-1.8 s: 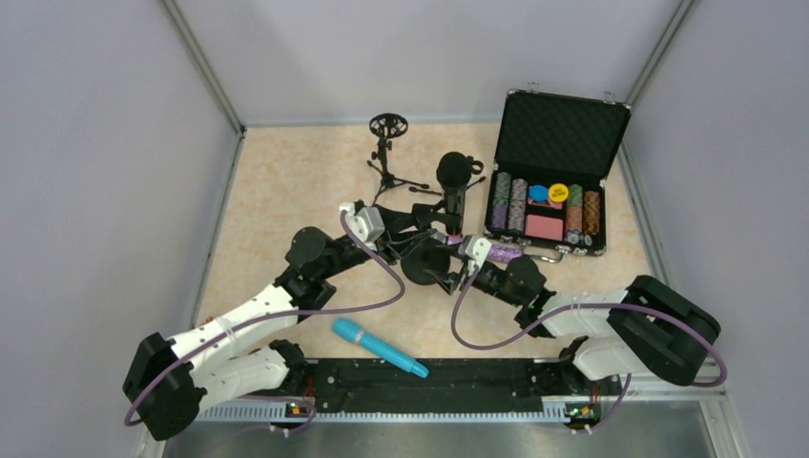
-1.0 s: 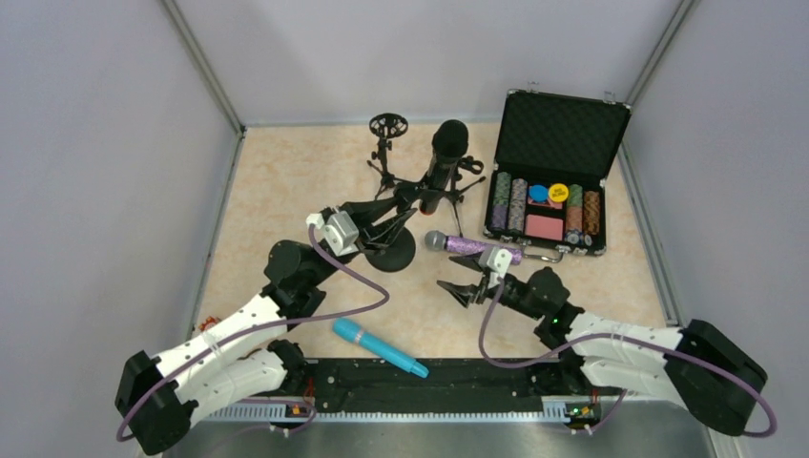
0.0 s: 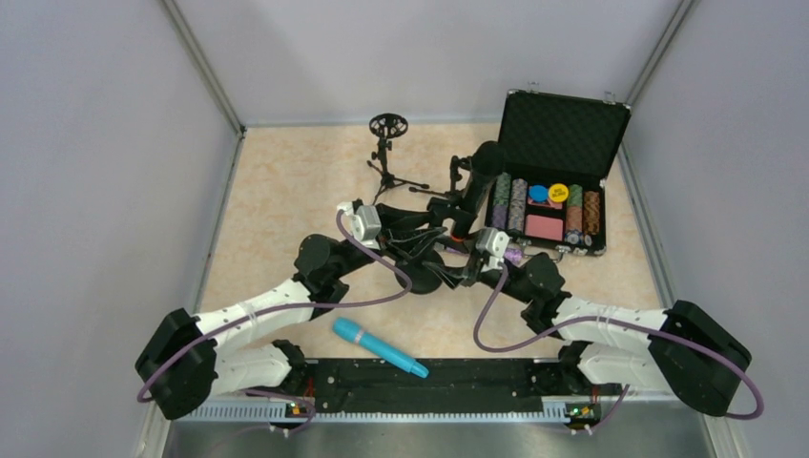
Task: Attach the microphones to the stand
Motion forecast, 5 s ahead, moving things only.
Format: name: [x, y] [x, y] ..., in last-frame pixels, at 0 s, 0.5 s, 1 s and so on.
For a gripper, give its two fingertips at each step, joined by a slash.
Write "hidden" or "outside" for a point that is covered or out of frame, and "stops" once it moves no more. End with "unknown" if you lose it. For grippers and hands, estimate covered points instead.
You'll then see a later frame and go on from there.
black microphone: [479, 187] [495, 191] [480, 183] [474, 177] [473, 172] [464, 163] [439, 147] [394, 128] [363, 117] [354, 115] [347, 114]
round-base microphone stand: [427, 251] [439, 250] [438, 250] [432, 247] [425, 243] [412, 240] [401, 230] [373, 215] [349, 206] [339, 200] [331, 198]
robot's left gripper: [442, 215]/[446, 225] [456, 213]/[460, 223] [447, 215]/[452, 225] [442, 211]/[447, 221] [439, 208]/[444, 218] [426, 201]/[433, 210] [407, 184]/[414, 191] [372, 166]/[380, 171] [343, 156]/[351, 160] [332, 151]/[340, 154] [325, 149]/[334, 152]
robot's right gripper: [423, 259]/[433, 239] [422, 253]/[426, 246] [425, 253]/[428, 247] [424, 260]/[427, 255] [423, 269]/[434, 249] [428, 268]/[449, 234] [433, 275]/[454, 242] stops

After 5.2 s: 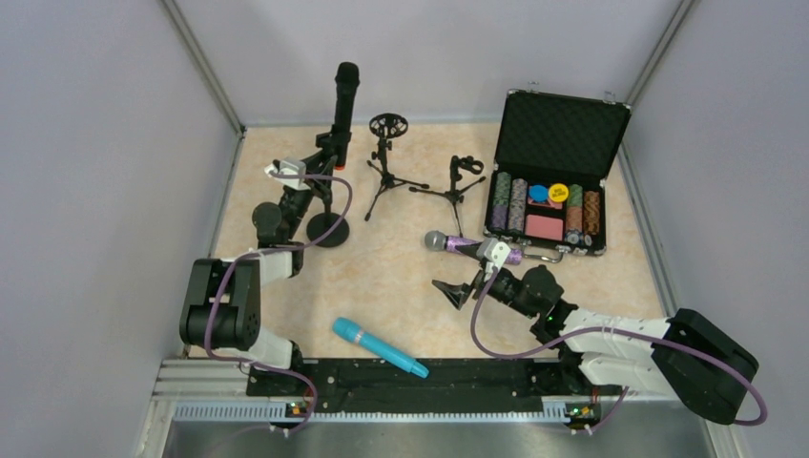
black microphone: [344, 114] [332, 126] [313, 131] [305, 132] stops
robot's left gripper: [326, 150]/[334, 154] [319, 165]/[328, 168] [306, 172]/[336, 183] [289, 189]/[327, 197] [286, 210]/[322, 213] [296, 220]/[325, 219] [305, 195]/[324, 193] [325, 208]/[338, 187] [328, 195]/[343, 174] [328, 189]/[343, 171] [331, 206]/[350, 193]

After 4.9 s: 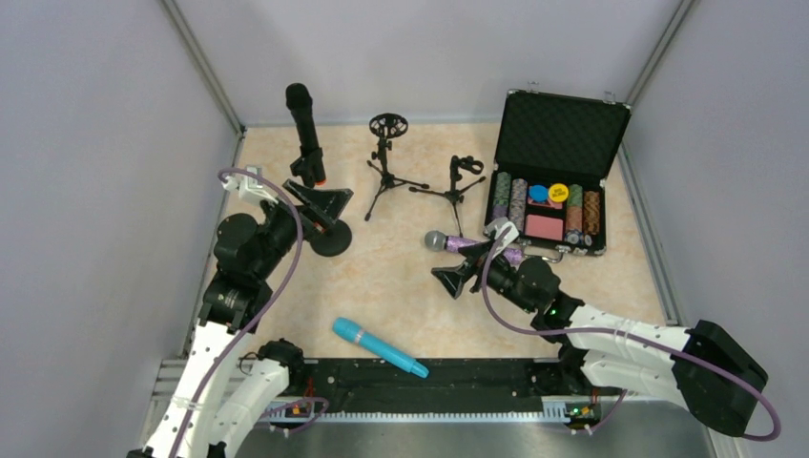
purple glitter microphone: [473, 248] [473, 248] [473, 248] [473, 248] [473, 248] [473, 248] [470, 252] [459, 271] [458, 286] stops
robot's left gripper: [331, 203]/[350, 190] [333, 211]/[356, 208] [355, 171]/[377, 180] [399, 156]/[425, 170] [406, 157]/[438, 172] [399, 166]/[431, 182] [396, 160]/[428, 178] [393, 159]/[426, 176] [388, 158]/[422, 175] [383, 157]/[418, 175] [388, 159]/[420, 183]
robot's right gripper: [433, 268]/[457, 249] [431, 261]/[458, 240] [438, 255]/[465, 239] [454, 248]/[480, 240] [450, 252]/[477, 242] [444, 244]/[473, 232] [449, 259]/[473, 245] [447, 275]/[460, 266] [445, 290]/[459, 280] [438, 273]/[469, 255] [460, 243]/[489, 234]

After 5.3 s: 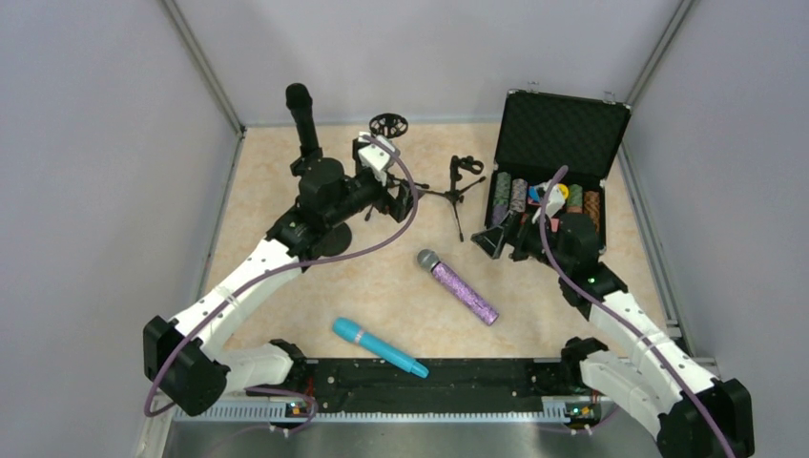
tripod stand with ring shock mount: [388, 163] [388, 163] [388, 163] [388, 163] [388, 163] [388, 163] [386, 159] [387, 153] [392, 152] [392, 165] [390, 194]
robot's left gripper: [395, 163]/[424, 191] [401, 171]/[430, 192] [386, 148]/[422, 156] [373, 142]/[409, 149] [370, 145]/[397, 149] [376, 144]/[390, 146] [370, 127]/[385, 129] [373, 113]/[390, 116] [374, 88]/[392, 91] [375, 115]/[393, 118] [368, 145]/[387, 149]
robot's right gripper: [473, 236]/[498, 233] [472, 248]/[492, 247] [473, 253]/[494, 249] [473, 255]/[495, 252] [474, 256]/[495, 253] [474, 258]/[496, 254] [474, 258]/[496, 254] [474, 259]/[496, 256] [474, 260]/[496, 257] [474, 264]/[497, 261] [454, 292]/[481, 282]

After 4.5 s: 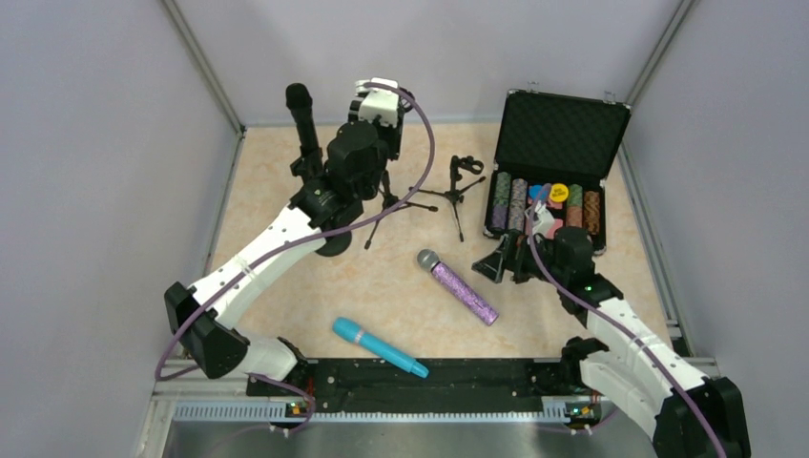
purple glitter microphone: [458, 286] [458, 286] [458, 286] [461, 282] [476, 278] stops
tripod stand with ring shock mount: [392, 167] [389, 196] [394, 200] [397, 205] [405, 221] [412, 236] [413, 246] stops
robot's left gripper: [374, 116]/[393, 120] [368, 146]/[387, 150] [370, 153]/[388, 156] [371, 157]/[389, 160] [379, 173]/[397, 176] [395, 195]/[413, 199] [402, 206]/[420, 209] [390, 204]/[432, 209] [378, 208]/[420, 211] [374, 217]/[415, 220] [371, 221]/[411, 223]
robot's right gripper: [473, 265]/[496, 262] [454, 292]/[481, 282] [450, 297]/[474, 285] [457, 292]/[470, 286] [472, 286]/[485, 282] [480, 284]/[493, 281] [480, 283]/[493, 280] [475, 283]/[492, 278] [471, 281]/[493, 274] [464, 267]/[480, 261] [471, 273]/[487, 266]

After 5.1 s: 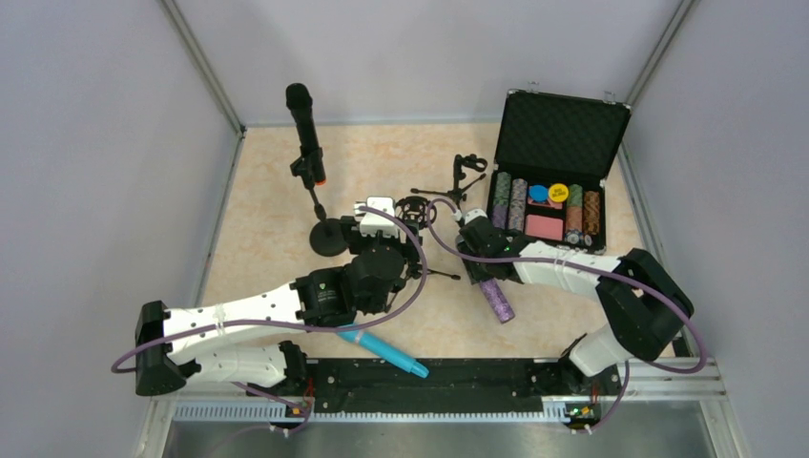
purple glitter microphone: [483, 277] [483, 272] [483, 263] [480, 250] [474, 243] [466, 238] [455, 219] [442, 178] [429, 151] stops
robot's left gripper: [371, 221]/[411, 223] [370, 223]/[409, 225] [371, 224]/[411, 227] [389, 232]/[430, 243] [406, 203]/[441, 214] [389, 146]/[422, 151] [381, 165]/[413, 169] [370, 170]/[403, 173] [363, 168]/[398, 170] stops
robot's right gripper: [473, 273]/[486, 268] [473, 272]/[485, 267] [471, 259]/[484, 253] [466, 247]/[479, 240] [468, 239]/[480, 232] [459, 239]/[470, 231] [440, 229]/[450, 219] [431, 179]/[442, 167] [416, 150]/[428, 139] stops

